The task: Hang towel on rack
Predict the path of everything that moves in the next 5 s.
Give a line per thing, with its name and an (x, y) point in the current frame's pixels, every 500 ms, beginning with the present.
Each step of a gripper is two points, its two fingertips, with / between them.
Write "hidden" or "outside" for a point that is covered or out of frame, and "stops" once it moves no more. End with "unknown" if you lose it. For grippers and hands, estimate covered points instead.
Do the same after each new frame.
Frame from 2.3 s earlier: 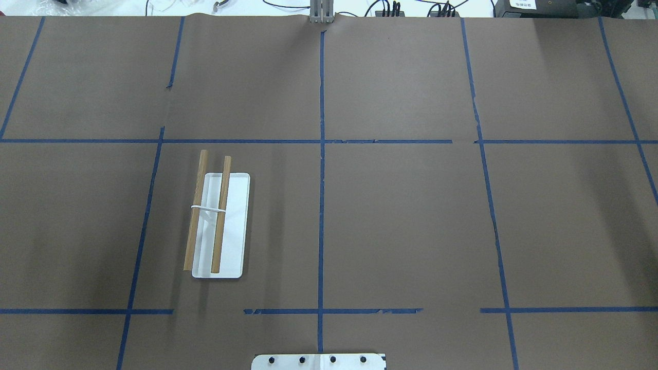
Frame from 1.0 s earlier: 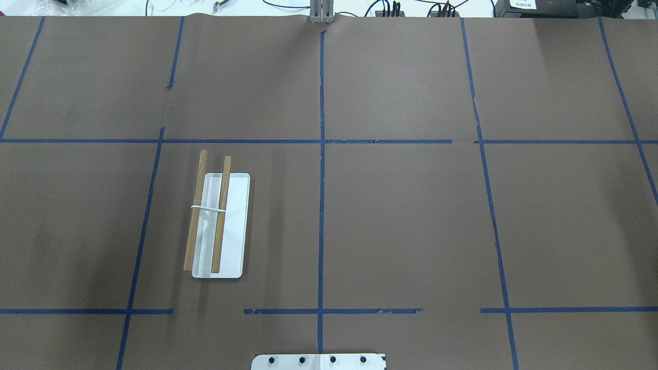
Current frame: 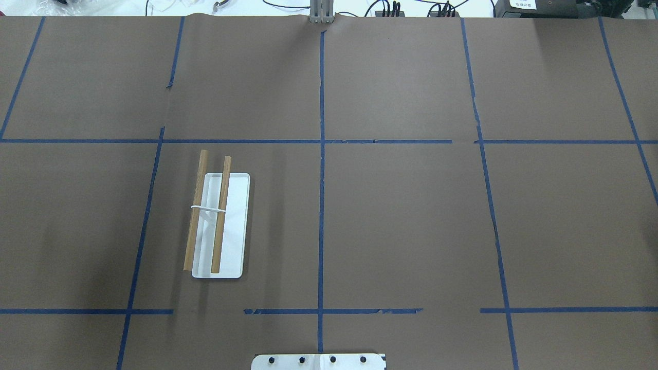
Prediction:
purple towel: hidden hidden hidden (582, 194) (492, 192) (374, 190) (359, 197) (344, 205) (340, 208) (339, 209) (333, 206)
robot's left gripper: outside outside outside outside (23, 109)/(51, 103) (156, 107)/(187, 89) (233, 137)/(266, 110) (279, 156)/(313, 124) (299, 171)/(331, 142) (318, 170)/(330, 159) (323, 166)/(324, 165)
robot's right gripper: outside outside outside (646, 172)/(646, 172) (500, 134)/(500, 134) (389, 150)/(389, 150) (344, 157)/(344, 157) (322, 170)/(323, 170) (314, 178)/(315, 178) (312, 179)/(313, 179) (315, 178)/(319, 178)

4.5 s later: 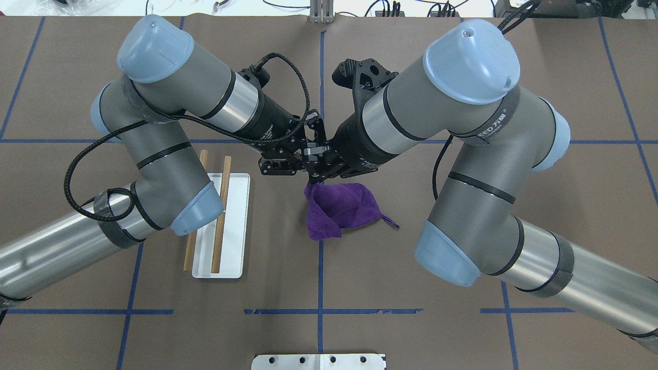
purple towel: (339, 209) (332, 206) (300, 203) (234, 196) (213, 187) (206, 186) (229, 191) stops
robot's left gripper: (318, 169)/(330, 160) (323, 166)/(324, 165) (274, 172)/(275, 171) (194, 150)/(195, 149) (140, 147)/(141, 146) (124, 157)/(125, 157) (98, 166)/(116, 158) (25, 146)/(60, 147) outside outside outside
robot's right gripper: (312, 179)/(313, 179) (316, 177)/(320, 178) (383, 152)/(418, 160) (465, 122)/(504, 139) (521, 126)/(560, 139) (533, 128)/(572, 140) (542, 125)/(582, 136) (605, 132)/(646, 134) outside outside outside

